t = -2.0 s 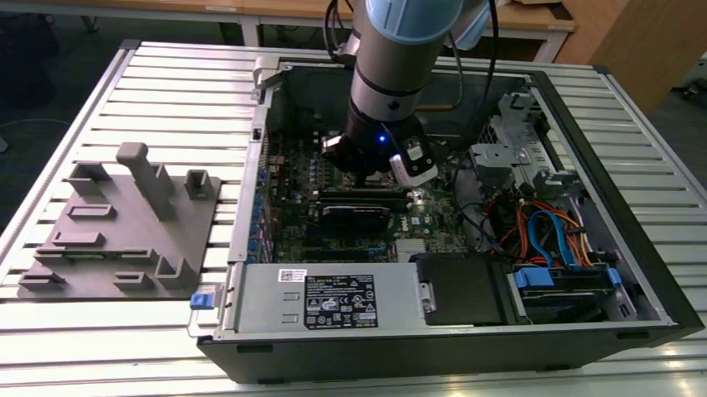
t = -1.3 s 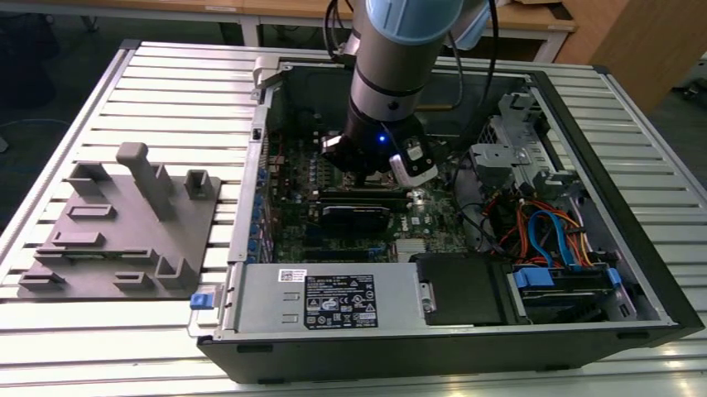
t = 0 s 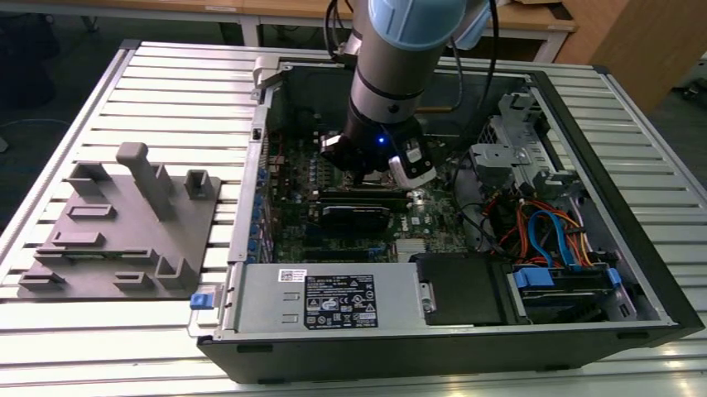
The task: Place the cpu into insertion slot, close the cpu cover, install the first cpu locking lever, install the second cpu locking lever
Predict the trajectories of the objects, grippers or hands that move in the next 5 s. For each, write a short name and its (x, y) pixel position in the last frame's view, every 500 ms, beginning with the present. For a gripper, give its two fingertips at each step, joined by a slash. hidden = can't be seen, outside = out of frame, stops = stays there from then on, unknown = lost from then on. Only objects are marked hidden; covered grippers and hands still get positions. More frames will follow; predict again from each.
gripper: (356, 186)/(356, 186) (356, 187)/(356, 187) (355, 189)/(355, 189) (354, 191)/(354, 191) (351, 194)/(351, 194) (344, 195)/(344, 195) stops

